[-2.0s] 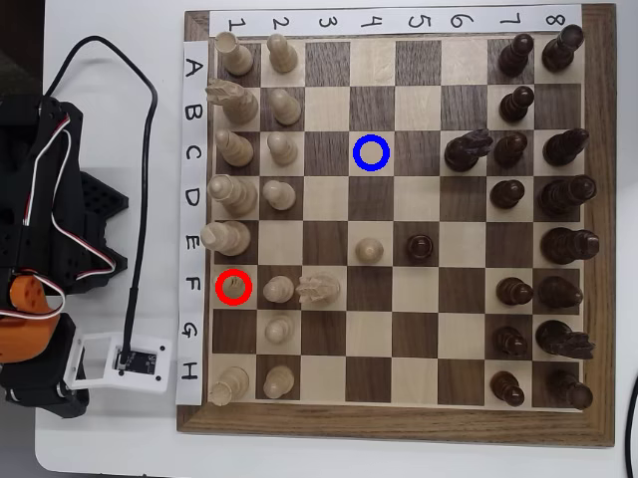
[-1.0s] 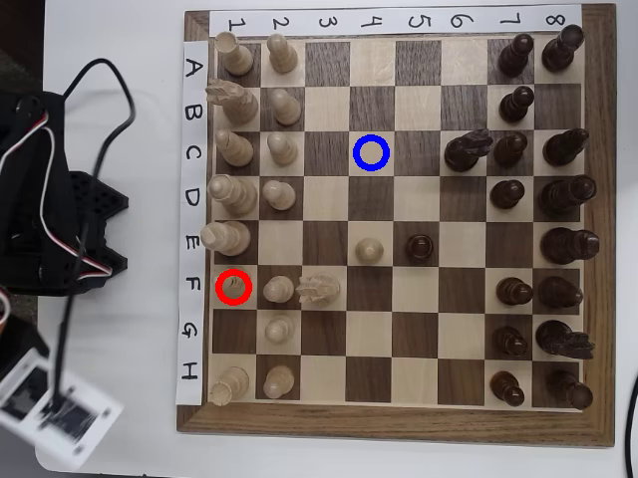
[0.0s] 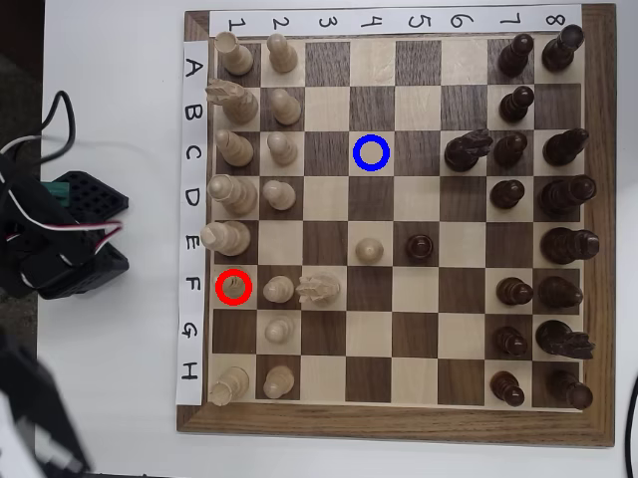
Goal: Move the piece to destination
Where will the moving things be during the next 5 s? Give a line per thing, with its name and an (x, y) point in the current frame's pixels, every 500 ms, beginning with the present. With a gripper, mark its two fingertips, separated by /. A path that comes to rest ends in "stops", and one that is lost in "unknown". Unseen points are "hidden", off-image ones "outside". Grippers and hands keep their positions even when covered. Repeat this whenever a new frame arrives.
gripper: (87, 470)/(87, 470) (117, 429)/(115, 431) (207, 347)/(196, 370) (220, 332)/(208, 365) (214, 321)/(203, 356) (217, 293)/(207, 325) (220, 282)/(210, 314) (221, 272)/(208, 310) (214, 268)/(203, 301) (222, 272)/(211, 303) (228, 270)/(218, 300)

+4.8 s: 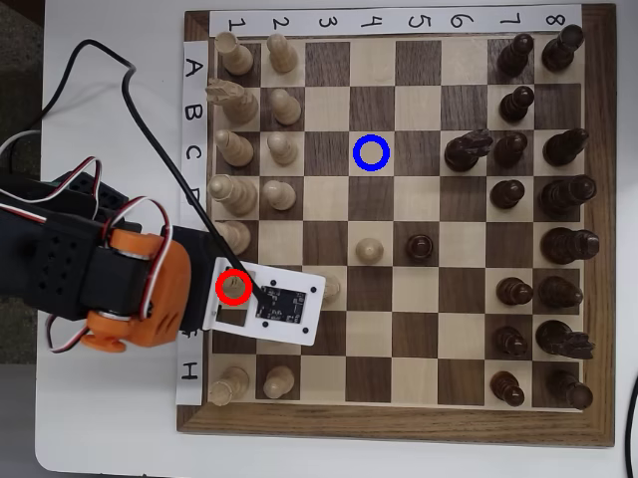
gripper: (228, 272)/(218, 302) (229, 268)/(221, 295) (232, 270)/(225, 289) (231, 274)/(226, 288) (231, 279)/(226, 293) (230, 281)/(222, 303) (222, 277)/(212, 308) (218, 276)/(211, 298) (218, 276)/(211, 295) (220, 277)/(215, 293) (220, 277)/(215, 290)

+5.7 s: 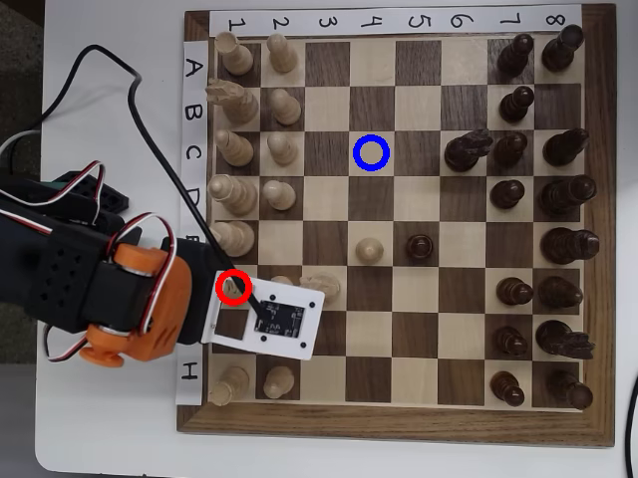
white bishop: (232, 289) (227, 301) (351, 288) (498, 261) (482, 248) (489, 254) (485, 251) (488, 253) (488, 253) (489, 254) (482, 248)
gripper: (226, 283)/(221, 296) (222, 295)/(217, 309) (218, 314)/(216, 318) (192, 336)/(192, 337) (190, 351)/(188, 356) (172, 376)/(171, 379) (157, 392)/(157, 392) (139, 414)/(139, 414) (136, 417)/(136, 417) (128, 432)/(128, 432) (98, 459)/(98, 459)

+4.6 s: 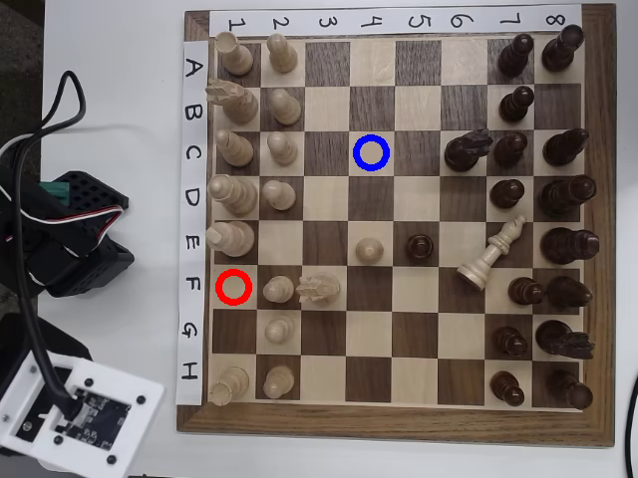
gripper: (128, 433)/(128, 433) (87, 465)/(87, 465) (41, 459)/(41, 459) (34, 432)/(34, 432) (70, 409)/(70, 409) (88, 399)/(88, 399) stops

